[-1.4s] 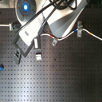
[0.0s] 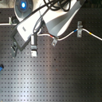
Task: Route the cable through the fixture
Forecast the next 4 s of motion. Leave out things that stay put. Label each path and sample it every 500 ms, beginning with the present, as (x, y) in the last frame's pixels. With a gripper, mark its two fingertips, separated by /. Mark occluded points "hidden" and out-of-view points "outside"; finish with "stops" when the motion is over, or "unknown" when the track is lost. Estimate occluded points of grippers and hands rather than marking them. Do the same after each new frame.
robot gripper: (38, 28)/(39, 25) (40, 28)/(41, 25) (42, 25)/(44, 23) (42, 24)/(44, 23) (39, 23)/(42, 22) (41, 23)/(44, 23) (42, 22)/(45, 23) (39, 21)/(41, 23) (34, 21)/(36, 23)

